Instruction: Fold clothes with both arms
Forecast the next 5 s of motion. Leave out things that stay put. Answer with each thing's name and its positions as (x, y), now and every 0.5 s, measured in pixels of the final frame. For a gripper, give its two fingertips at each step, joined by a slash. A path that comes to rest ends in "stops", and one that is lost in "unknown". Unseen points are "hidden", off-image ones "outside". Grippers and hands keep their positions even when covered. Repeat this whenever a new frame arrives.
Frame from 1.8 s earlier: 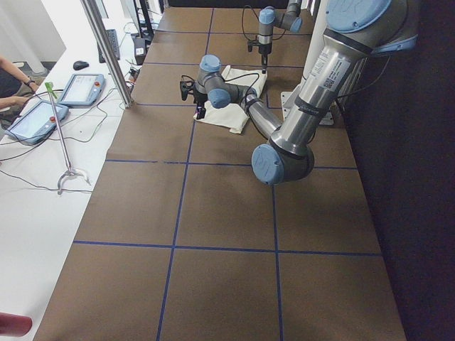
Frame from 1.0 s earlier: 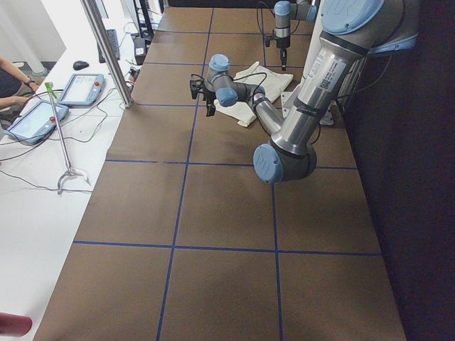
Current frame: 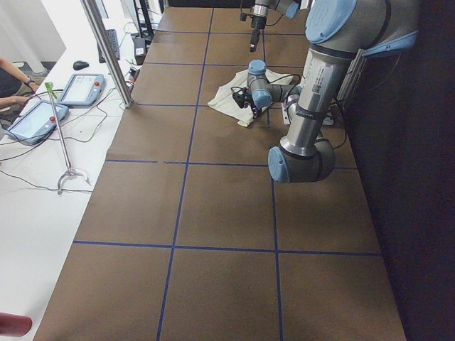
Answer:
cream cloth garment: (250, 94) (250, 94) (249, 94) (248, 95) (244, 96) (234, 100) (223, 103) (215, 105) stops
robot's left gripper: (253, 119)/(246, 108) (256, 122)/(249, 112) (256, 123)/(250, 115) (251, 122)/(251, 121) (240, 122)/(240, 122) (214, 121)/(214, 121) (187, 116)/(187, 116) (176, 120)/(176, 119) (175, 122)/(174, 115) (175, 122)/(174, 109) (197, 114)/(196, 99)
robot's right gripper: (251, 52)/(253, 51) (250, 53)/(252, 52) (250, 54)/(252, 52) (250, 54)/(252, 53) (250, 54)/(252, 53) (249, 55)/(252, 53) (249, 55)/(251, 54) (248, 58)/(251, 56) (247, 59)/(250, 57) (243, 67)/(245, 64) (241, 78)/(242, 70)

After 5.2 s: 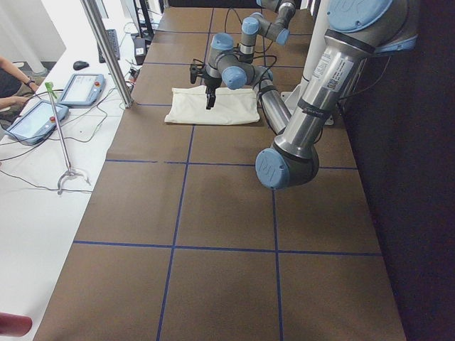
robot's left gripper: (206, 110)/(206, 96) (214, 107)/(214, 93) (216, 108)/(215, 94) (216, 109)/(216, 95) (217, 109)/(216, 95) (218, 109)/(217, 95) (219, 109)/(219, 95) (222, 109)/(221, 94) (224, 109)/(223, 95) (248, 114)/(242, 100) (263, 119)/(256, 107)
robot's right gripper: (243, 83)/(243, 74) (247, 93)/(247, 83) (248, 94)/(248, 83) (248, 94)/(248, 84) (247, 94)/(247, 83) (245, 91)/(245, 81) (244, 87)/(243, 77) (239, 79)/(238, 69) (230, 82)/(229, 72) (232, 79)/(230, 72) (234, 74)/(233, 67)

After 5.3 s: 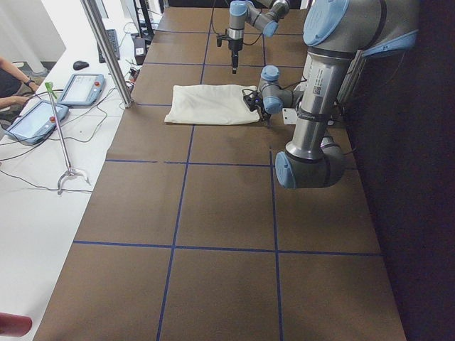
robot's right gripper: (234, 74)/(233, 67) (234, 74)/(233, 67) (234, 74)/(233, 67) (234, 74)/(233, 67) (239, 78)/(241, 71) (251, 90)/(256, 83) (250, 94)/(258, 88) (249, 96)/(257, 89) (250, 96)/(256, 91) (252, 96)/(256, 93) (253, 94)/(253, 94)

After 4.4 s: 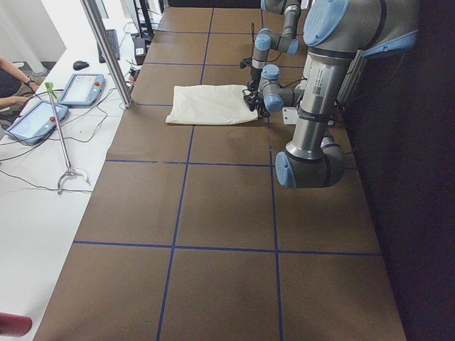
cream cloth garment: (213, 105) (214, 105) (215, 104) (222, 103) (227, 104) (221, 105) (216, 107) (212, 105) (208, 104) stops
robot's left gripper: (259, 118)/(259, 117) (259, 117)/(259, 117) (260, 113)/(260, 113) (274, 102)/(273, 102) (273, 97)/(273, 97) (243, 94)/(242, 93) (215, 104)/(215, 103) (206, 108)/(206, 108) (198, 107)/(197, 105) (196, 117)/(190, 103) (201, 116)/(196, 100)
robot's right gripper: (251, 96)/(256, 92) (253, 94)/(253, 94) (255, 90)/(255, 90) (267, 83)/(267, 83) (259, 81)/(259, 81) (235, 78)/(235, 78) (210, 86)/(210, 86) (201, 86)/(202, 86) (199, 85)/(201, 84) (193, 77)/(201, 73) (188, 64)/(196, 59)

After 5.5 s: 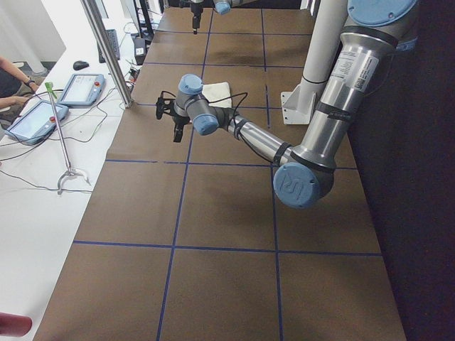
robot's left gripper: (177, 140)/(178, 123) (168, 198)/(180, 180) (182, 232)/(193, 211) (188, 246)/(197, 223) (189, 239)/(199, 216) (189, 238)/(199, 215) (189, 238)/(199, 214) (191, 235)/(197, 210) stops
robot's right gripper: (195, 36)/(197, 30) (216, 13)/(215, 7) (224, 8)/(224, 3) (224, 7)/(224, 1) (225, 8)/(225, 3) (226, 6)/(226, 1) (227, 3)/outside stops

